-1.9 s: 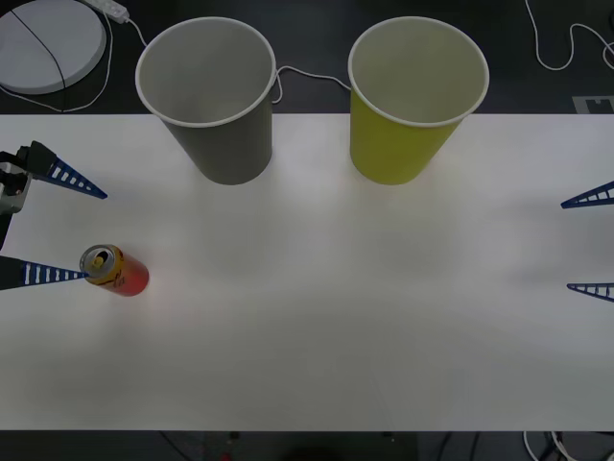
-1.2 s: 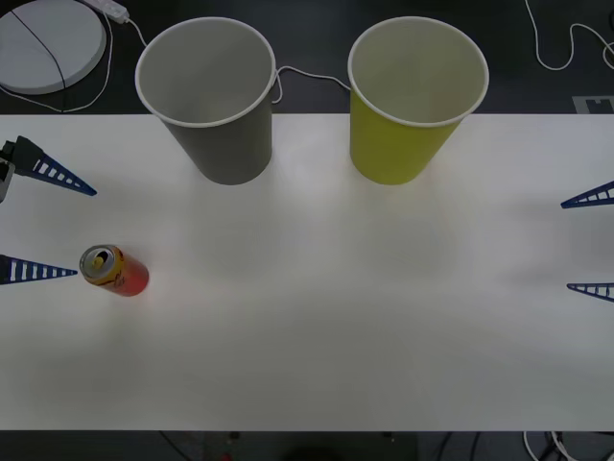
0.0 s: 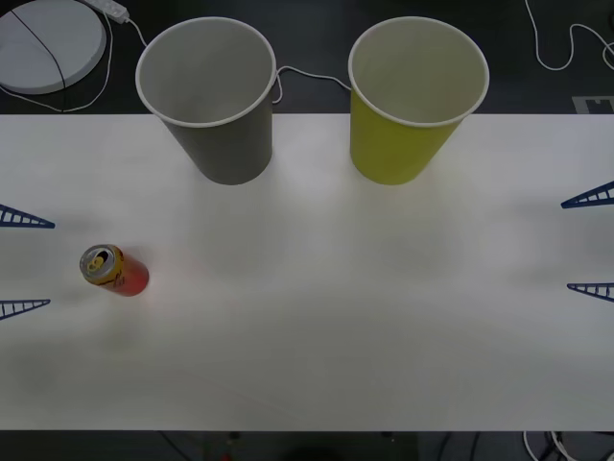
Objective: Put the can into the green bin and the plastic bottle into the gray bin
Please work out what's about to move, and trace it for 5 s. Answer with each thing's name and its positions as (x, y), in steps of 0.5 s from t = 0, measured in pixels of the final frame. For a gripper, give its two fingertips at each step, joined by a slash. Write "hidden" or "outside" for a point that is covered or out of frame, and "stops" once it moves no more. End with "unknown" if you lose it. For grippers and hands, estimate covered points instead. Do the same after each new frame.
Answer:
red and yellow soda can: (114, 270) (114, 270) (114, 270) (114, 270) (114, 270) (114, 270) (114, 270) (116, 267) (118, 264) (107, 251) (85, 227)
robot's left gripper: (49, 300)/(55, 230) (57, 310)/(52, 244) (66, 316)/(55, 252) (87, 311)/(70, 252) (111, 306)/(91, 252) (132, 298)/(109, 246) (147, 292)/(123, 242) (141, 277)/(132, 257) (142, 272)/(137, 260) (132, 260)/(128, 247) (110, 239)/(107, 226)

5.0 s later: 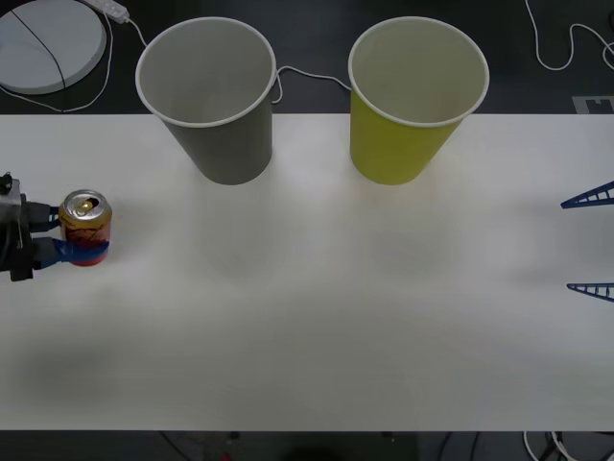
red and yellow soda can: (85, 227) (67, 202) (96, 159) (127, 115) (167, 73) (261, 47) (356, 21) (426, 5) (442, 8) (437, 31) (416, 95)
robot's left gripper: (110, 239)/(107, 226) (88, 218)/(87, 204) (86, 201)/(86, 185) (114, 159)/(112, 143) (191, 99)/(185, 85) (285, 37)/(276, 25) (389, 4)/outside (453, 3)/outside (462, 4)/outside (485, 17)/outside (479, 5)/outside

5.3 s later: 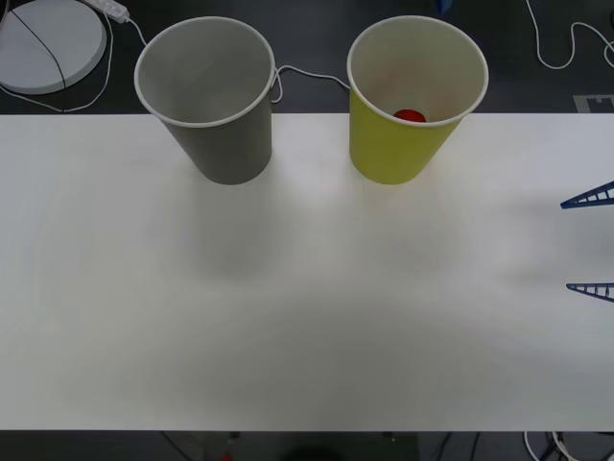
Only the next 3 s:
robot's left gripper: (440, 3)/outside (332, 5)/outside (219, 44)/outside (148, 117)/(137, 55) (107, 186)/(108, 113) (79, 238)/(92, 161) (73, 277)/(89, 200)

